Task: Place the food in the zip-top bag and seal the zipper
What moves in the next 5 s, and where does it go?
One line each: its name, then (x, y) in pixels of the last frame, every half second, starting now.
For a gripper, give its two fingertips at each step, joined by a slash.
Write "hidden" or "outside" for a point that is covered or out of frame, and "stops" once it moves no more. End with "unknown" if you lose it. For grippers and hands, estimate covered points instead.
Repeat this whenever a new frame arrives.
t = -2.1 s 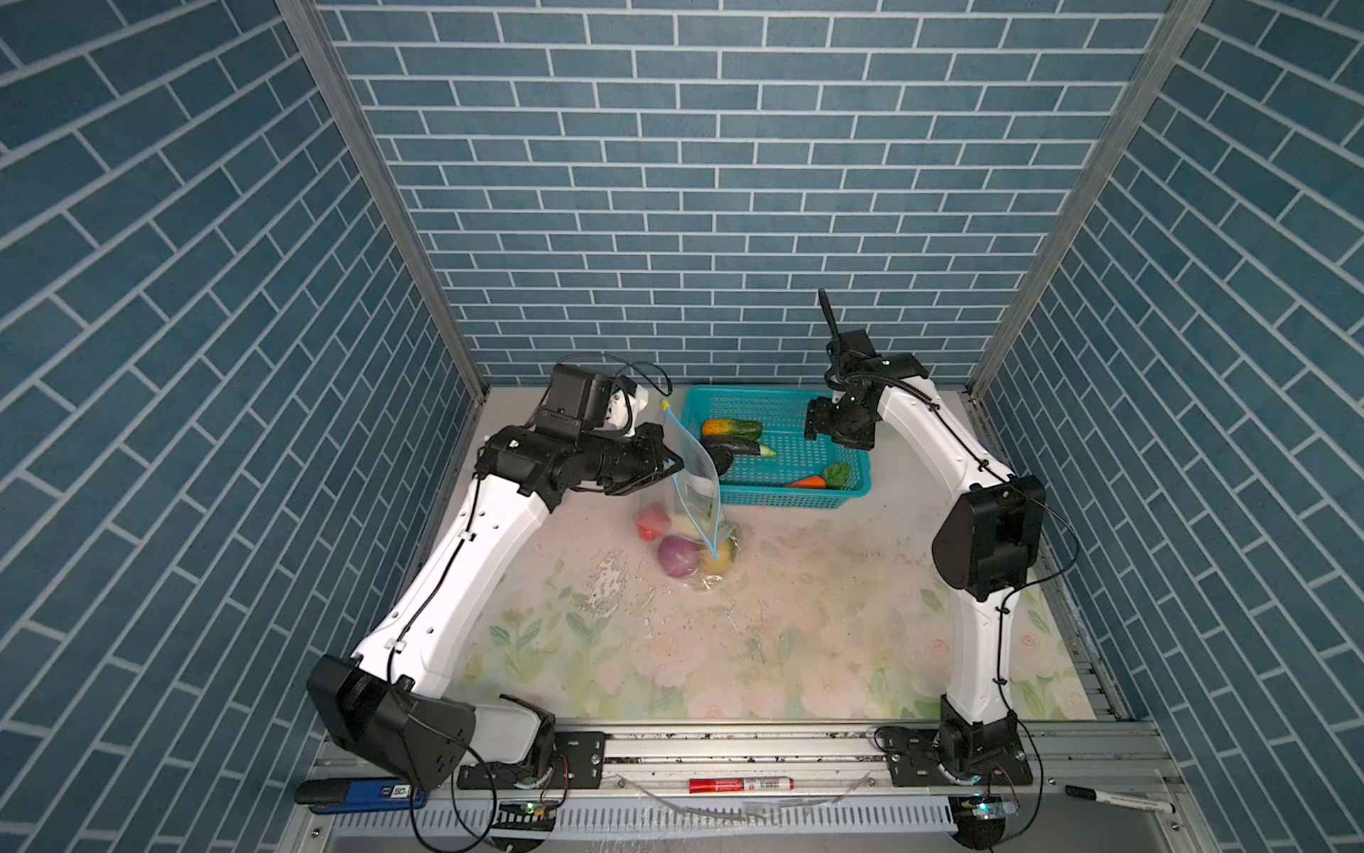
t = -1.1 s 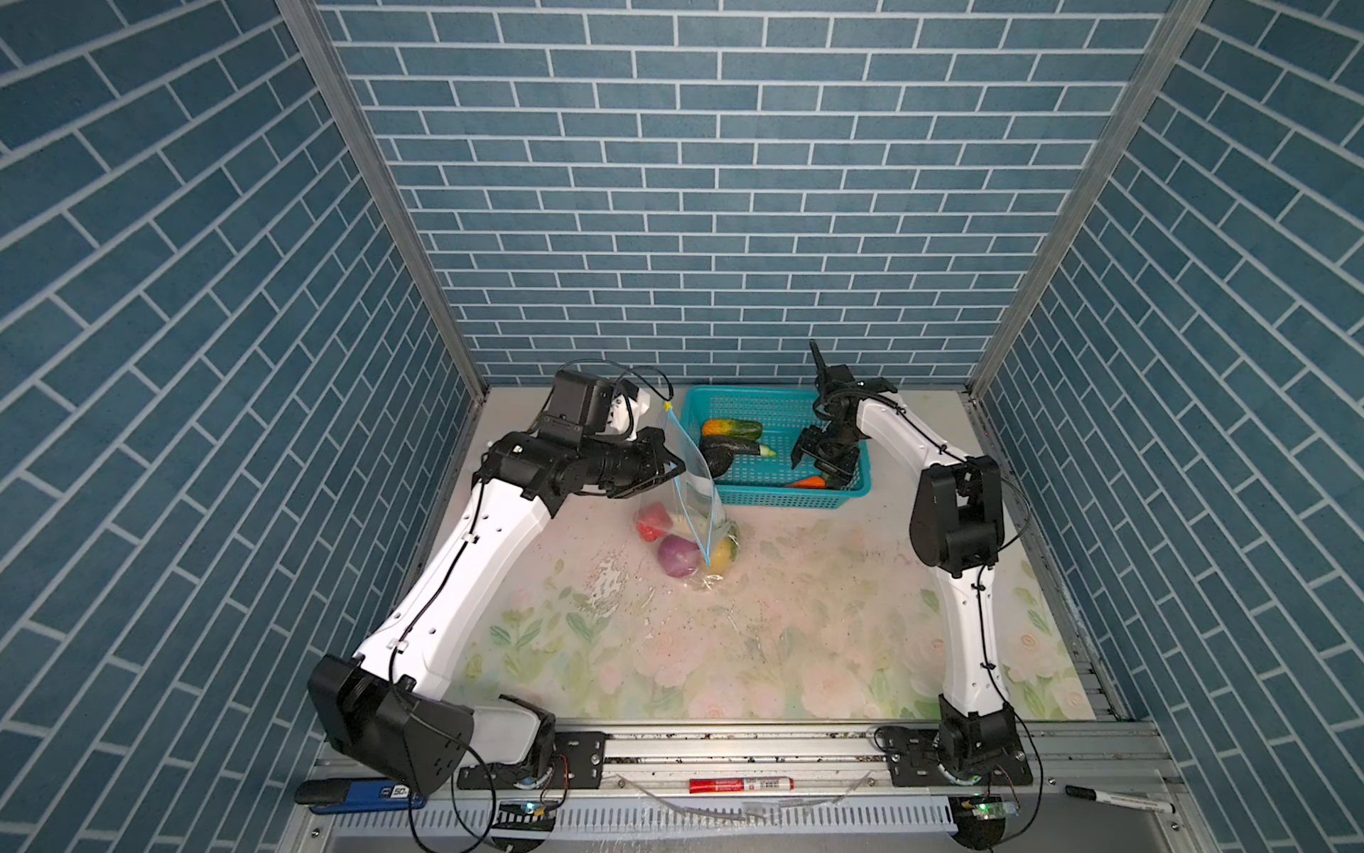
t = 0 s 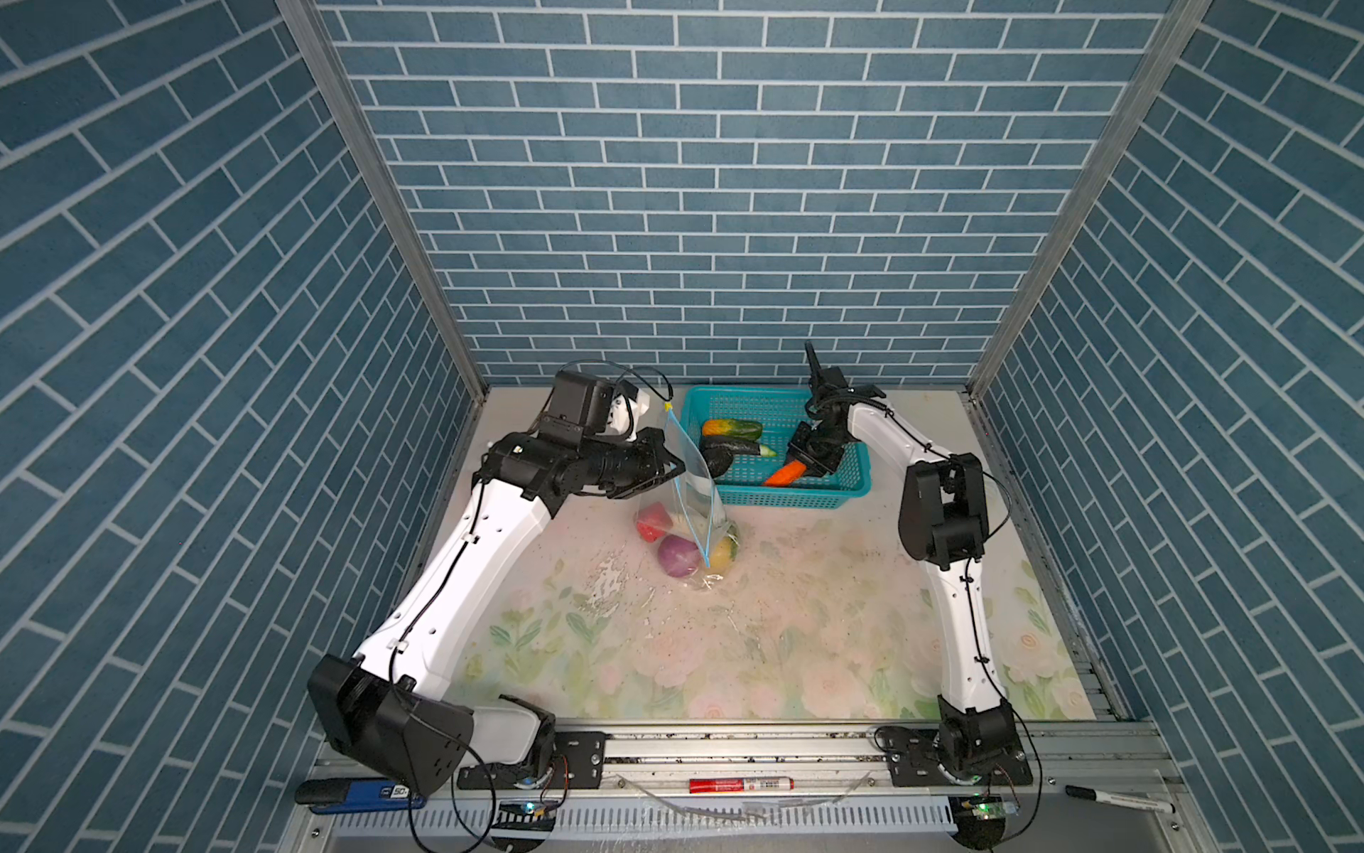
orange carrot with green leaves: (799, 465) (793, 458) (791, 437) (789, 416) (771, 399) (745, 403) (724, 418) (710, 437) (699, 458) (700, 470) (711, 471)
right gripper: (793, 454)/(812, 471) (791, 448)/(808, 463) (789, 420)/(804, 431) (784, 403)/(799, 416) (767, 386)/(782, 405) (739, 392)/(755, 414) (719, 412)/(736, 431) (705, 432)/(723, 448) (696, 456)/(714, 469) (697, 474)/(716, 482) (706, 476)/(724, 478)

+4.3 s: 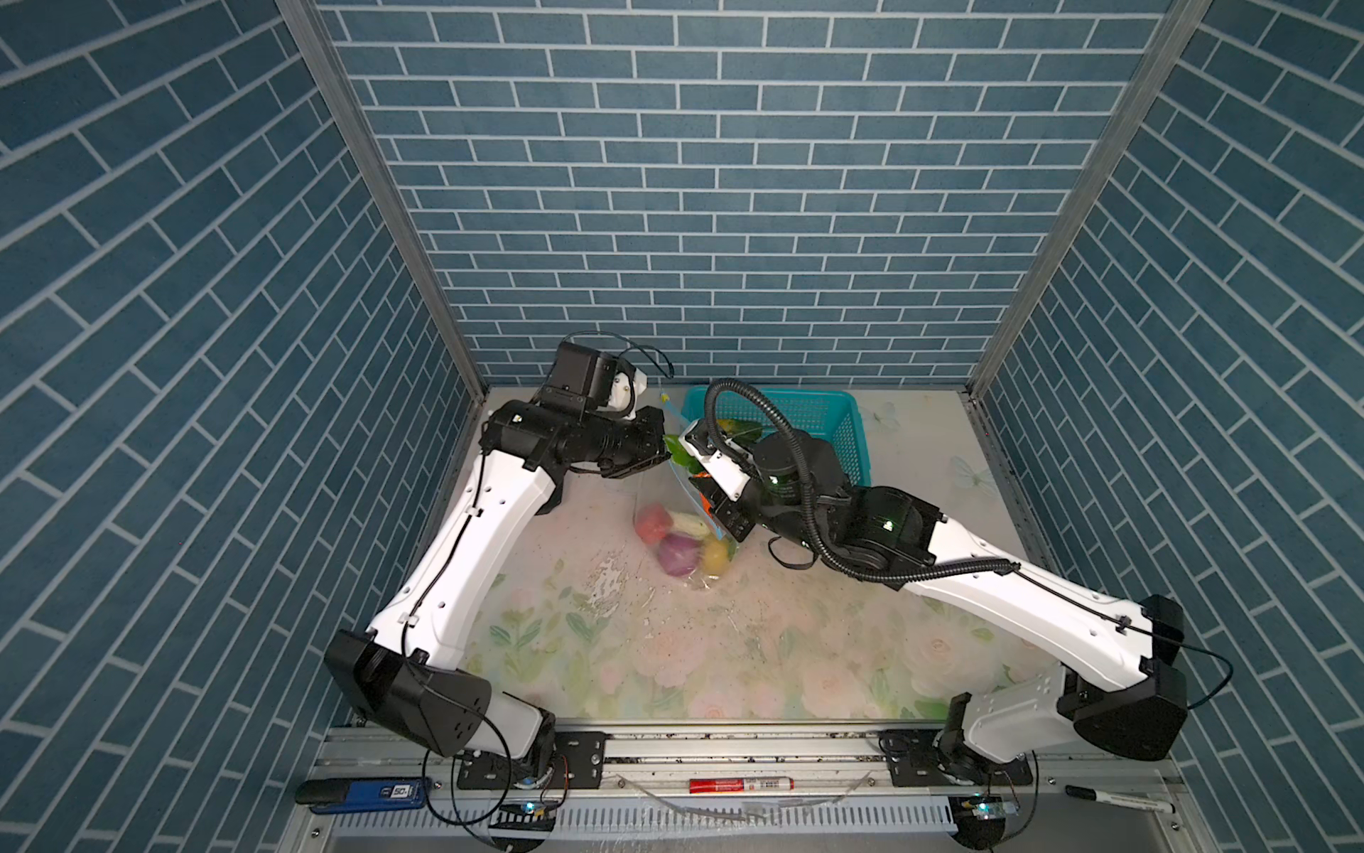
orange carrot with green leaves: (693, 469) (712, 471) (709, 470) (707, 470) (701, 467) (694, 465) (688, 475) (684, 506) stops
right gripper: (690, 473)/(710, 484) (708, 476)/(725, 480) (704, 477)/(722, 477) (701, 479)/(720, 473) (699, 482)/(718, 469) (699, 488)/(718, 465) (701, 483)/(720, 462) (713, 462)/(731, 451) (725, 455)/(741, 445) (728, 449)/(746, 439) (738, 451)/(751, 439)

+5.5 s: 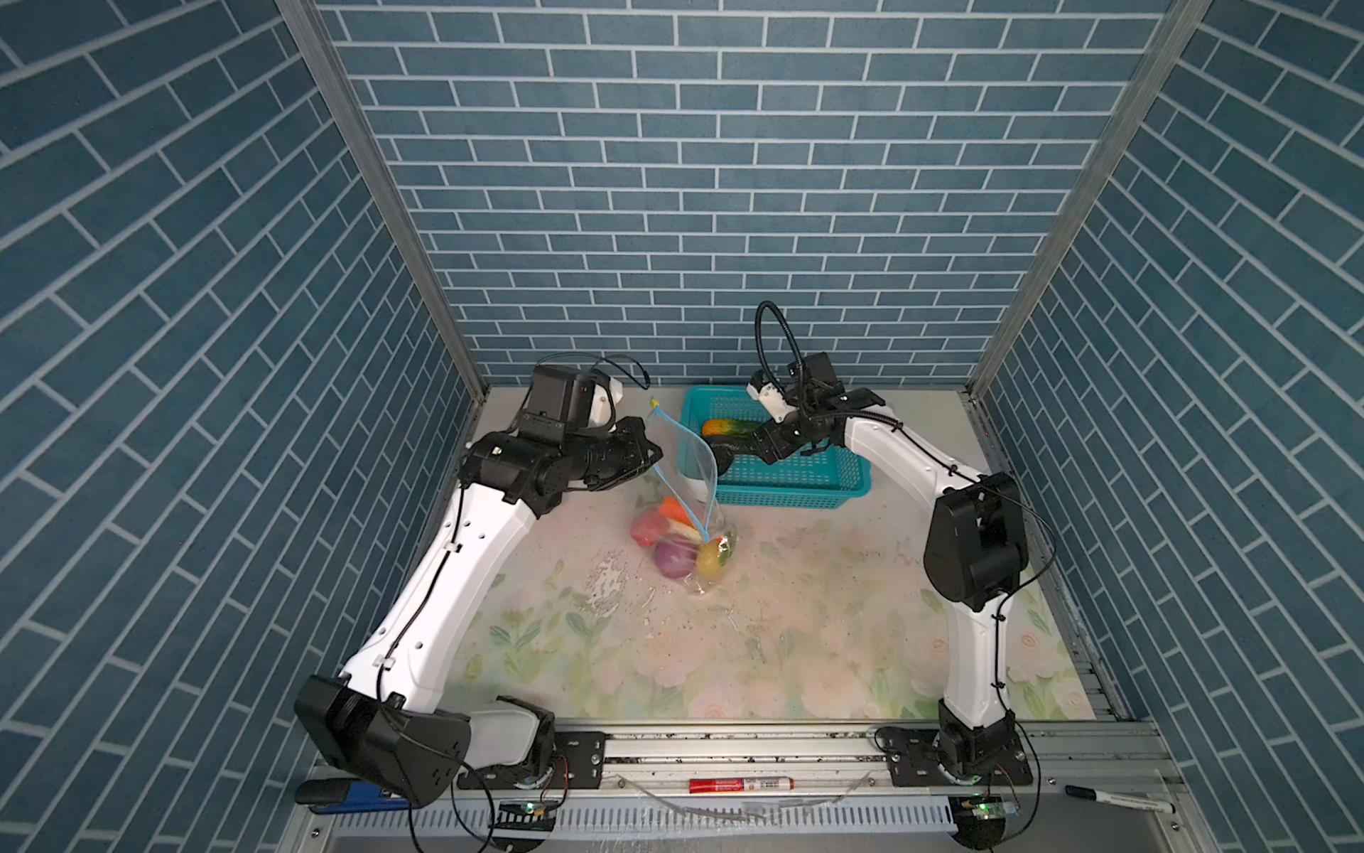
dark avocado: (718, 458) (718, 458) (720, 460) (727, 463) (744, 465) (746, 467) (746, 467) (746, 466) (754, 453) (762, 433) (755, 423)
right gripper: (748, 454)/(757, 439) (726, 455)/(738, 451) (713, 453)/(729, 467) (716, 458)/(736, 472) (731, 459)/(753, 476) (733, 461)/(754, 478) (733, 461)/(754, 478) (734, 460)/(755, 477) (741, 446)/(762, 464) (749, 429)/(770, 446) (744, 417)/(762, 440)

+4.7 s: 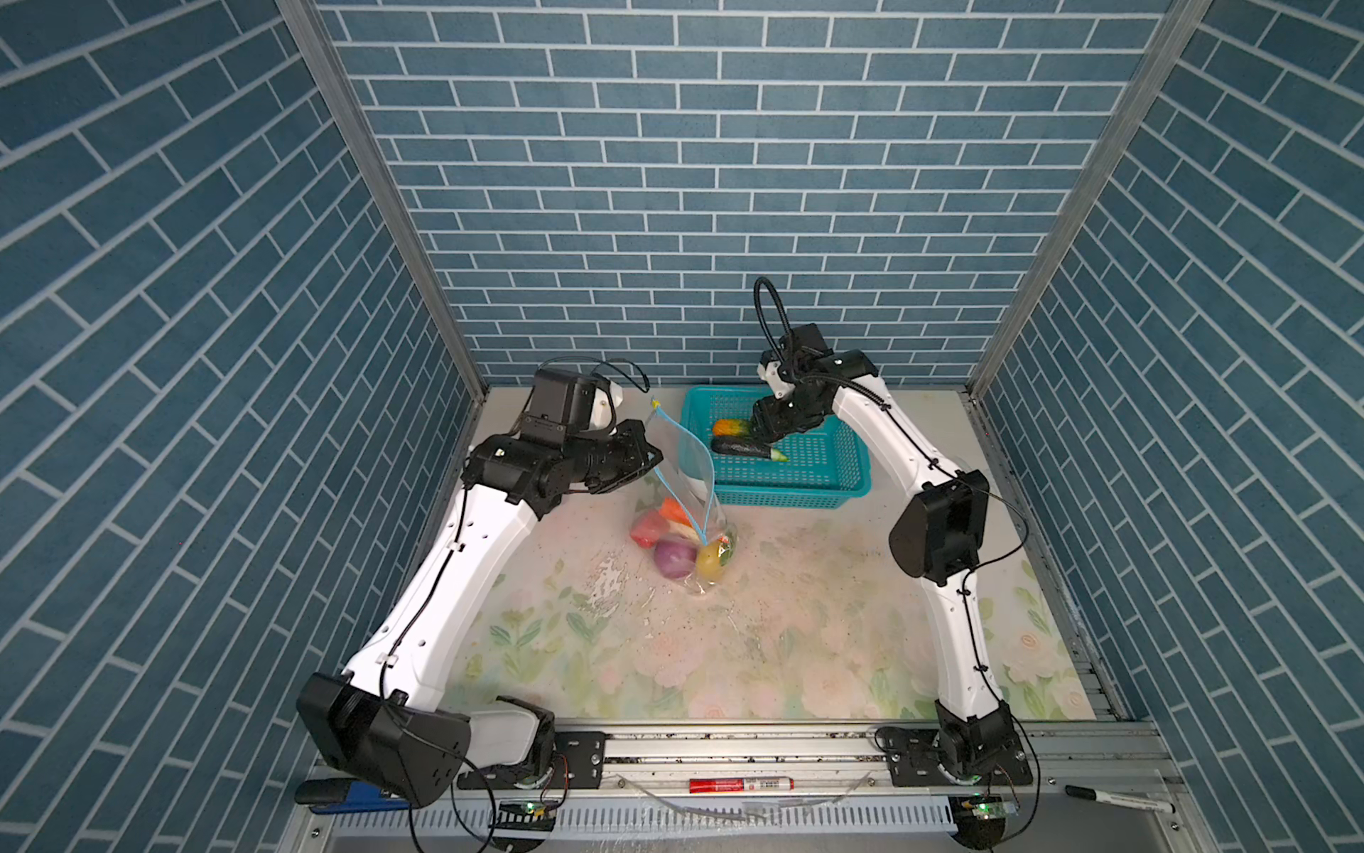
dark avocado: (767, 416) (747, 428) (727, 441) (708, 457) (697, 471) (696, 477) (699, 482) (701, 485) (702, 487) stops
right gripper: (754, 412)/(774, 433) (738, 421)/(754, 446) (721, 430)/(735, 458) (704, 444)/(717, 474) (695, 457)/(709, 488) (694, 465)/(709, 494) (697, 469)/(713, 499) (699, 473)/(715, 502) (700, 475)/(717, 503) stops

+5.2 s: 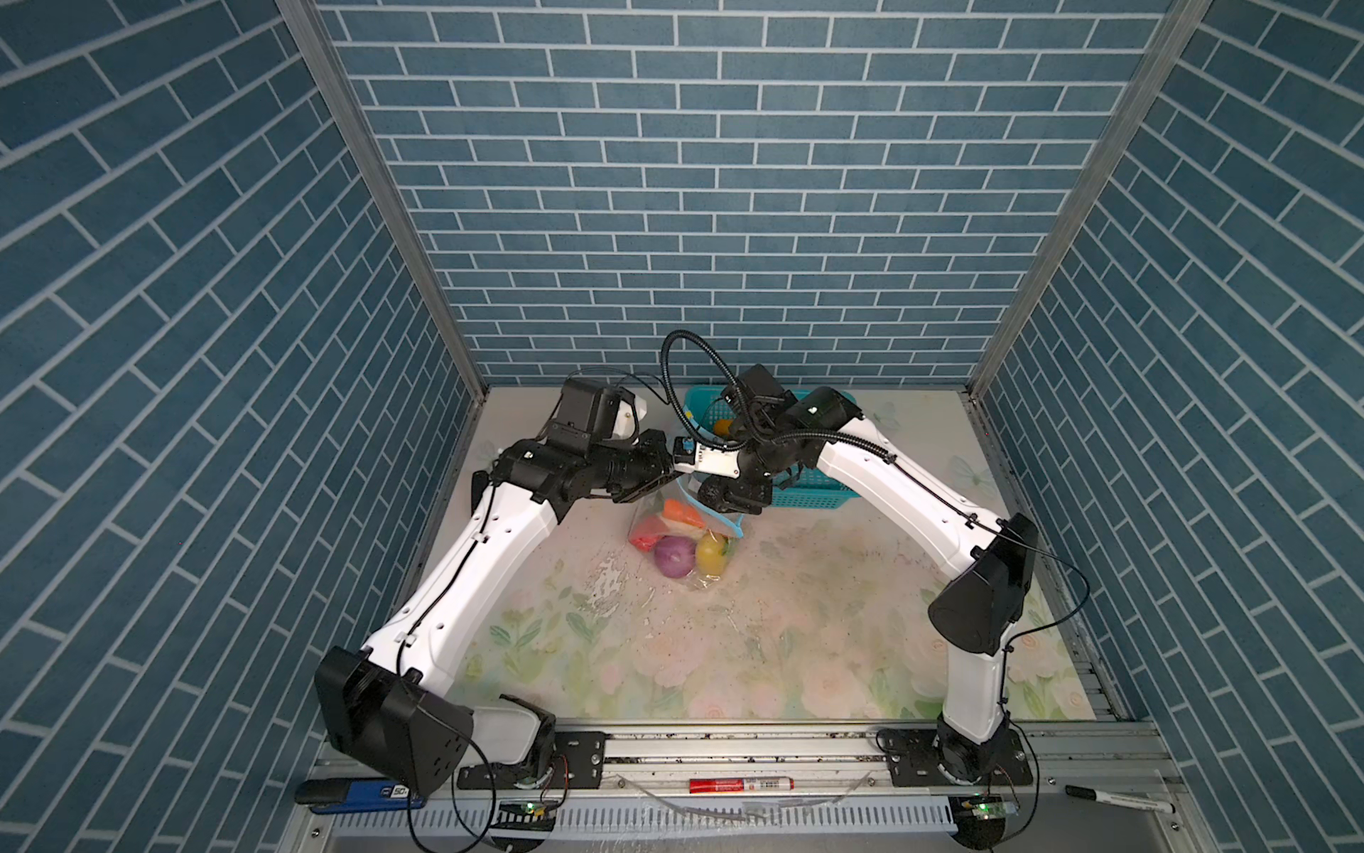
right gripper: (710, 480)/(727, 510) (705, 478)/(729, 514) (701, 471)/(727, 510) (737, 456)/(764, 482) (774, 441)/(801, 454) (760, 442)/(779, 460) (746, 444)/(757, 465) (741, 447)/(747, 468) (742, 448)/(746, 467) (746, 442)/(751, 461) (763, 432)/(767, 451)

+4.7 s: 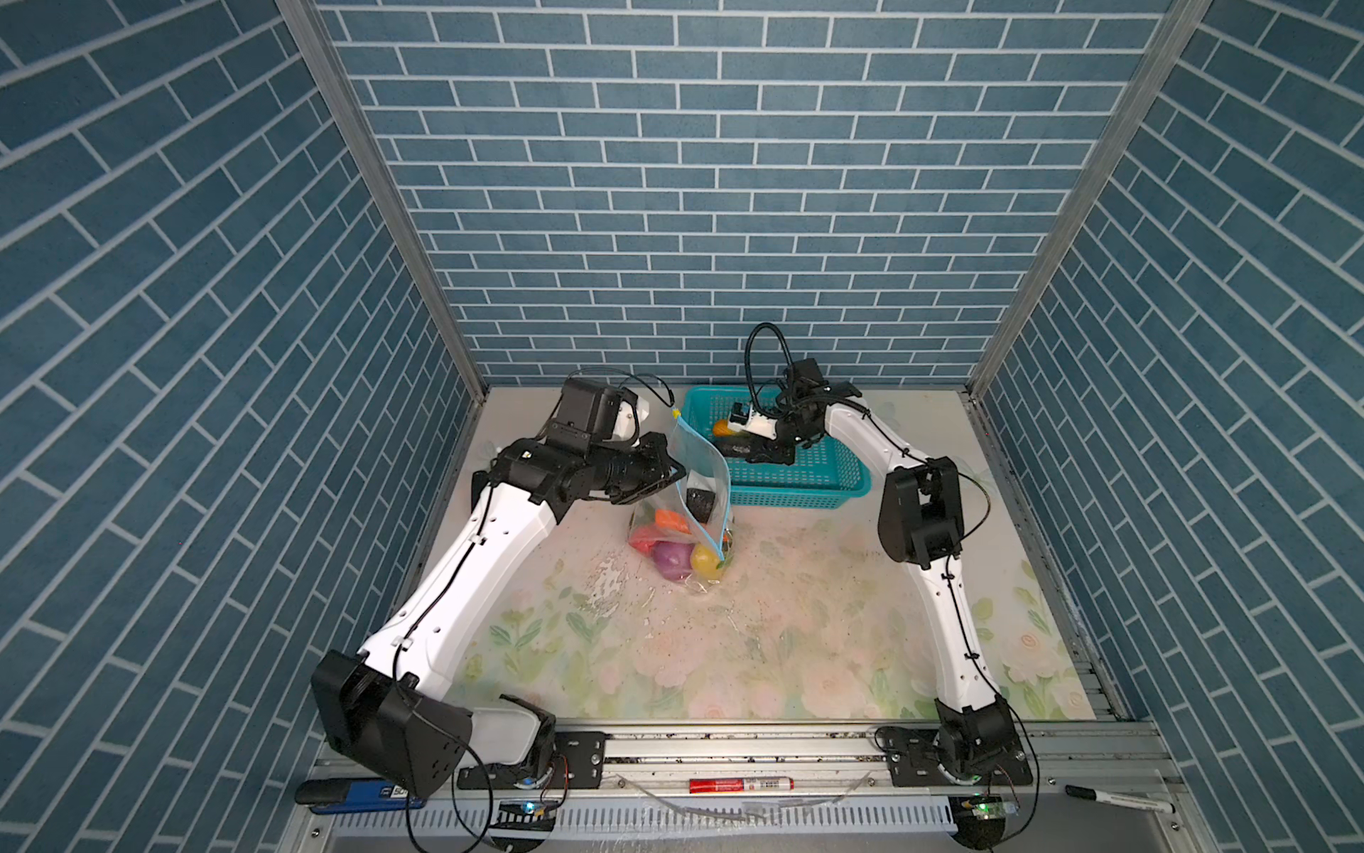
dark purple eggplant: (748, 446) (771, 433) (783, 436) (779, 451) (759, 461) (739, 471) (725, 481) (718, 486) (713, 491) stops
right gripper: (748, 439)/(752, 458) (773, 427)/(777, 446) (786, 429)/(791, 449) (783, 445)/(788, 465) (763, 455)/(769, 476) (744, 464)/(751, 484) (730, 472)/(738, 491) (722, 475)/(734, 497) (719, 469)/(737, 495) (721, 459)/(740, 484) (725, 444)/(742, 467)

